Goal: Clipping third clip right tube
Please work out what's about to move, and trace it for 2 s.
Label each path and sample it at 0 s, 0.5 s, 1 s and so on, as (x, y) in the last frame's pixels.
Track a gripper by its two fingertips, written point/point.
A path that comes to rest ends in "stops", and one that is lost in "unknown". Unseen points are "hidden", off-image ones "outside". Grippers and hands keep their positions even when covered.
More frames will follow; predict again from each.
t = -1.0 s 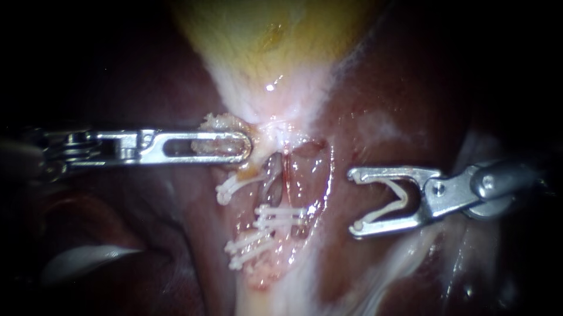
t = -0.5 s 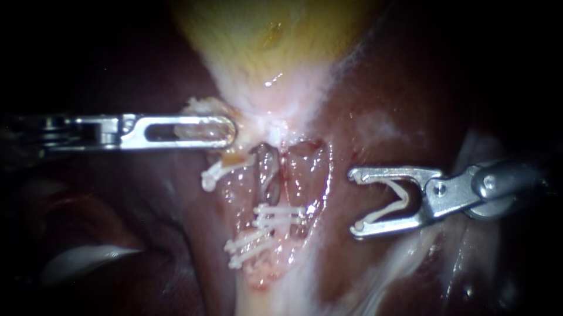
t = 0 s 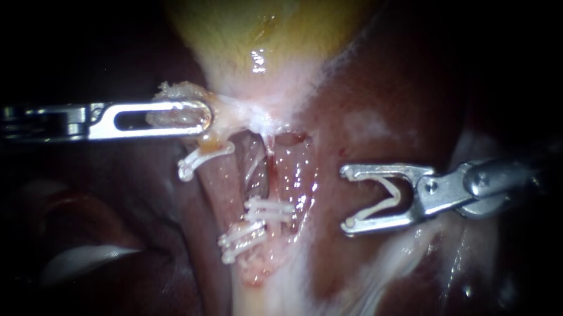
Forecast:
white plastic clip: (375, 197) (326, 176) (288, 176) (276, 179) (273, 179)
right gripper: (342, 171)/(343, 227) (297, 154)/(293, 202) (260, 157)/(254, 199) (247, 161)/(244, 201) (243, 161)/(241, 200)

